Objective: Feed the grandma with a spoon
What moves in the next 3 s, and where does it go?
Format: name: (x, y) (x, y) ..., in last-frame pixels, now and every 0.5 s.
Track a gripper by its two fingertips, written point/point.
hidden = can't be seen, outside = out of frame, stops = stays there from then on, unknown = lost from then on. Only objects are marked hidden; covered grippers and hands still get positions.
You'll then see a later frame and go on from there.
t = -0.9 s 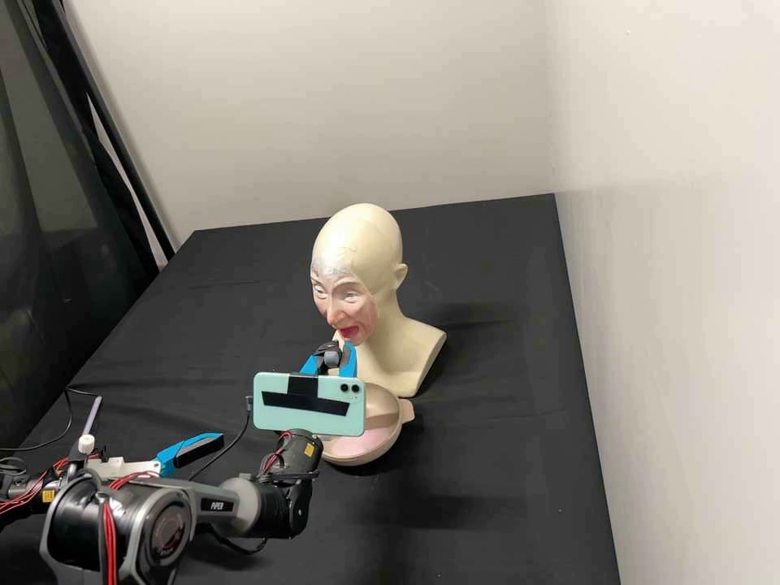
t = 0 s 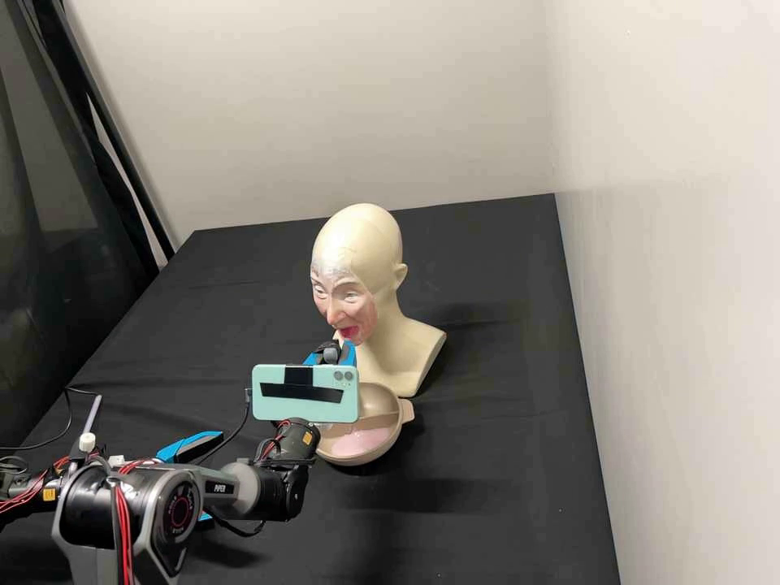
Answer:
small spoon with dark padded handle: (333, 349) (334, 345) (331, 336) (327, 329) (321, 324) (319, 328) (319, 335)
right gripper: (327, 345)/(350, 342) (327, 341)/(350, 338) (324, 331)/(347, 328) (319, 322)/(343, 320) (314, 318)/(337, 316) (311, 322)/(334, 320) (311, 328)/(333, 327)

